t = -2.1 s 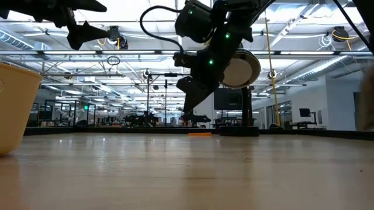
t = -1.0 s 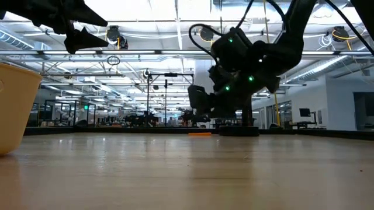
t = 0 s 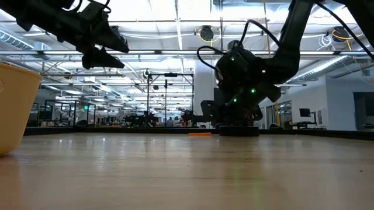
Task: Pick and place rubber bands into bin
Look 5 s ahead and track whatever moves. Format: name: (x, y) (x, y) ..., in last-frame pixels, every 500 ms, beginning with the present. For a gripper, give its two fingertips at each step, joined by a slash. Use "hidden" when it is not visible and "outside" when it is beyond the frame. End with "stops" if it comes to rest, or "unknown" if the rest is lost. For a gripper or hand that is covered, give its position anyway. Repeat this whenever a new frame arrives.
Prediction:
black desk lamp: (240, 86) (244, 86) (246, 86) (251, 86) (267, 86) (277, 86) stops
robot's right gripper: (212, 122)/(223, 121) (218, 122)/(229, 121) (223, 126)/(233, 124) (230, 128)/(240, 124) (254, 125)/(265, 122) (243, 117)/(253, 117) (199, 75)/(206, 76) (205, 66)/(209, 67) (208, 111)/(209, 109) (203, 120)/(204, 118) (207, 131)/(207, 129)

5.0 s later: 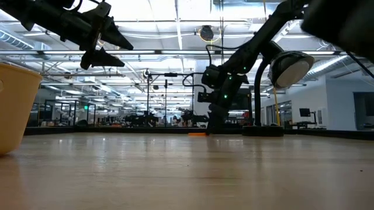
orange rubber band: (200, 134) (200, 134) (199, 118) (192, 70) (170, 9) (178, 8) (177, 15) (176, 18) stops
robot's left gripper: (125, 64)/(133, 48) (125, 64)/(133, 49) (125, 65)/(133, 49) (127, 62)/(135, 44) (131, 54)/(136, 34) (147, 43)/(144, 23) (165, 54)/(169, 36) (170, 40)/(169, 16) (177, 24)/(176, 2) (177, 16)/(176, 15) (177, 16)/(176, 15)
robot's right gripper: (207, 131)/(207, 129) (211, 138)/(212, 137) (212, 133)/(212, 133) (195, 72)/(195, 72) (175, 12)/(175, 12) (178, 9)/(178, 9) (181, 20)/(181, 20) (181, 24)/(181, 24) stops

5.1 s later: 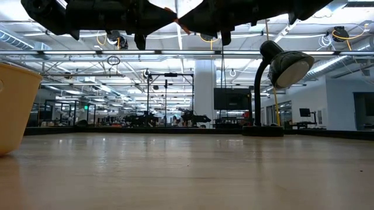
orange rubber band: (177, 20) (145, 24) (32, 27) hidden hidden hidden hidden hidden hidden hidden hidden
robot's left gripper: (177, 16)/(176, 16) (154, 27)/(154, 26) (45, 12)/(45, 11) outside outside outside outside (72, 8)/outside (95, 8)/outside (77, 2)/outside (85, 28)/(79, 14)
robot's right gripper: (180, 23)/(182, 26) (187, 17)/(192, 26) (196, 40)/(202, 46) (201, 46)/(207, 53) (201, 46)/(207, 54) (200, 45)/(206, 53) (200, 45)/(206, 53) (212, 27)/(217, 35) (245, 23)/(247, 32) (271, 27)/(270, 38) (279, 36)/(277, 47)

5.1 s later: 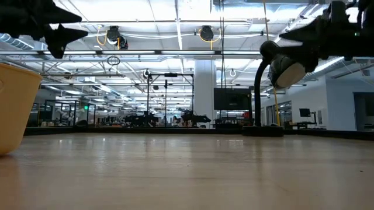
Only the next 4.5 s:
robot's left gripper: (88, 32)/(81, 18) (94, 53)/(89, 41) (97, 63)/(93, 54) stops
robot's right gripper: (280, 37)/(278, 48) (282, 37)/(279, 48) (281, 59)/(279, 67) (284, 74)/(282, 80) (284, 74)/(282, 80) (283, 74)/(281, 80) (285, 64)/(283, 72) (286, 62)/(284, 70) (286, 62)/(284, 70) (285, 59)/(283, 67)

